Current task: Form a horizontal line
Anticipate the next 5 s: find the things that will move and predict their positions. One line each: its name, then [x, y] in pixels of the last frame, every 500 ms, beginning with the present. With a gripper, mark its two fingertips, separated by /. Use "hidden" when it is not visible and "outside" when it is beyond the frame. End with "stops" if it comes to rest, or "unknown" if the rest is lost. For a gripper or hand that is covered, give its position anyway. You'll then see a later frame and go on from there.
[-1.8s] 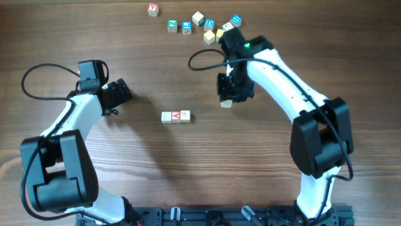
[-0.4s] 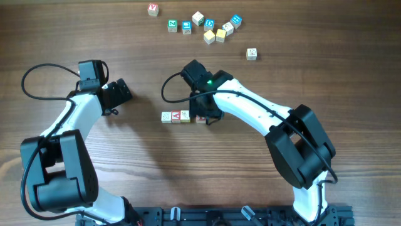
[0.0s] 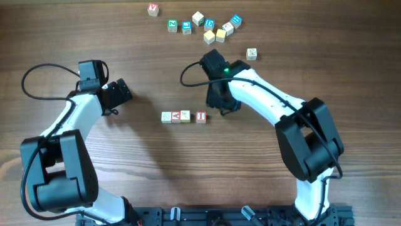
robot's right gripper: [215, 104]/[227, 106] [210, 120]/[210, 120] [202, 115]/[202, 115] [211, 119]/[211, 119] [206, 89]/[228, 90] [234, 51]/[242, 51] [238, 51]/[264, 50] [241, 46]/[260, 45] [244, 49]/[259, 48] [249, 53]/[255, 52] [250, 43]/[257, 43]

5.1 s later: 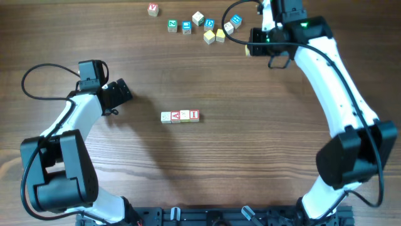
cream block with yellow side: [251, 50] [238, 96] [224, 116] [218, 120] [217, 123] [217, 123] [217, 123] [217, 123] [217, 123] hidden hidden
robot's right gripper: [250, 49]/[257, 49] [239, 103]/[246, 104] [220, 114]/[226, 115] [214, 113]/[227, 114] [212, 109]/[235, 110] [225, 99]/[249, 103] [246, 103]/[271, 111] [246, 103]/[272, 111] [243, 104]/[270, 113] [248, 118]/[248, 118] [223, 131]/[223, 131]

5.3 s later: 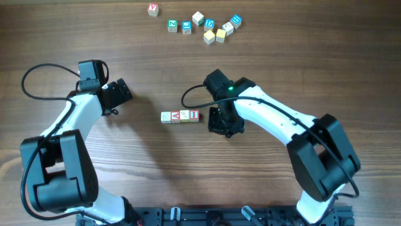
cream block with yellow side: hidden hidden hidden [214, 117] [210, 117] [205, 116] stops
robot's right gripper: [220, 133]/[220, 133] [214, 125]/[215, 125] [228, 128]/[229, 128] [227, 116]/[227, 116] [218, 116]/[219, 116] [211, 119]/[211, 119] [213, 113]/[214, 113] [212, 109]/[214, 110] [215, 108]/[217, 108] [210, 110]/[212, 110] [212, 113]/[213, 113]

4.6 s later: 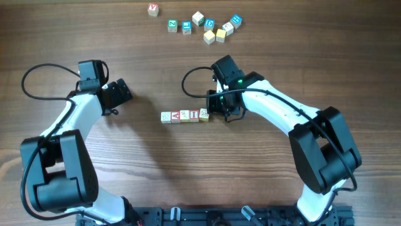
robot's right gripper: [211, 111]/[212, 111] [211, 113]/[212, 113] [211, 99]/[212, 99] [204, 95]/[204, 95] [201, 104]/[202, 104] [201, 107]/[201, 107] [220, 109]/[220, 109] [211, 131]/[211, 131] [205, 125]/[205, 125] [217, 125]/[222, 126] [232, 86]/[258, 90]

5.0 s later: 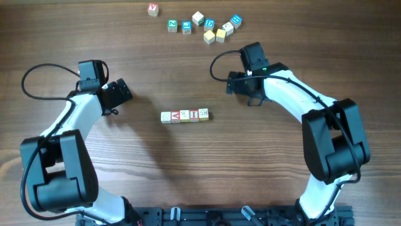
robot's left gripper: [100, 105]/[125, 92] [100, 105]/[125, 92] [104, 85]/[132, 74] [126, 68]/[157, 63] [99, 112]/[131, 109] [101, 114]/[134, 112] [113, 121]/[143, 119] [111, 120]/[144, 120] [105, 120]/[139, 119] stops
robot's right gripper: [232, 86]/[258, 90] [227, 71]/[254, 75] [227, 71]/[253, 75] [227, 71]/[253, 75] [227, 71]/[253, 76] [227, 71]/[254, 76] [227, 71]/[254, 76] [227, 71]/[254, 76] [227, 71]/[253, 76] [227, 71]/[253, 76] [223, 69]/[250, 73]

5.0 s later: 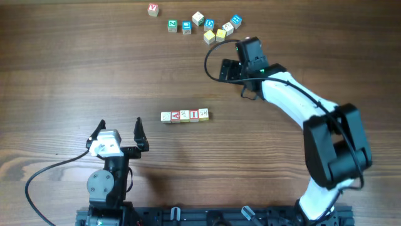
robot's right gripper: [223, 69]/[250, 73] [267, 38]/[302, 35] [260, 104]/[290, 102] [272, 121]/[298, 120] [275, 118]/[300, 114] [280, 115]/[306, 115] [284, 115]/[309, 116] [279, 118]/[314, 113] [277, 120]/[312, 112] [280, 119]/[316, 111] [280, 119]/[316, 111]

